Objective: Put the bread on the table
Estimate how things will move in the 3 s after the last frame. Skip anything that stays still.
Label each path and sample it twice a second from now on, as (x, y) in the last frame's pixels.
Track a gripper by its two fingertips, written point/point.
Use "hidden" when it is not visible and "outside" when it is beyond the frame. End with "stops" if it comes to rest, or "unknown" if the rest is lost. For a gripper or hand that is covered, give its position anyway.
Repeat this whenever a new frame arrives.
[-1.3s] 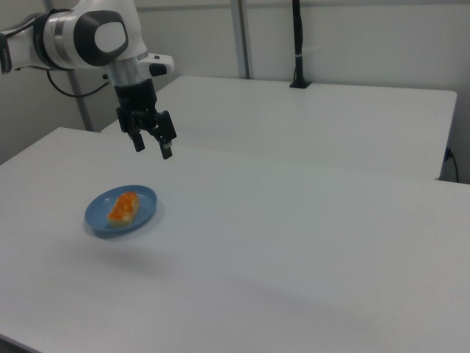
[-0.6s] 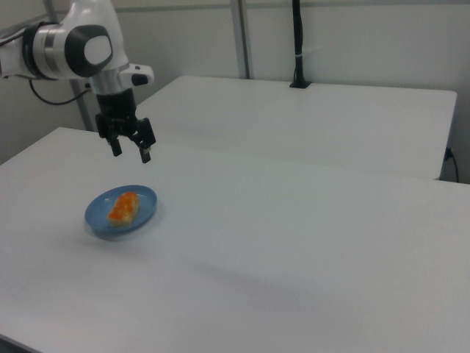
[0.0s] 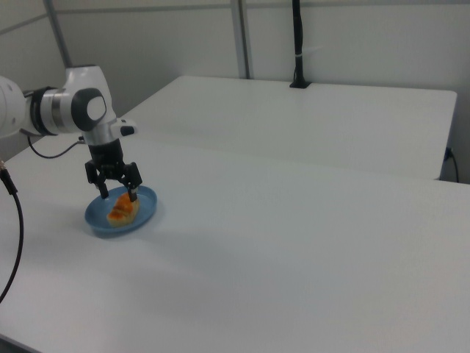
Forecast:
golden bread roll: (123, 209) (125, 188) (127, 167) (161, 157) (196, 164) (202, 183) (209, 202)
gripper: (132, 200)/(106, 198) (132, 215)/(114, 213) (135, 184)/(119, 183) (160, 158)/(141, 156) (213, 173)/(194, 171) (216, 202)/(195, 199) (196, 159)/(170, 156)

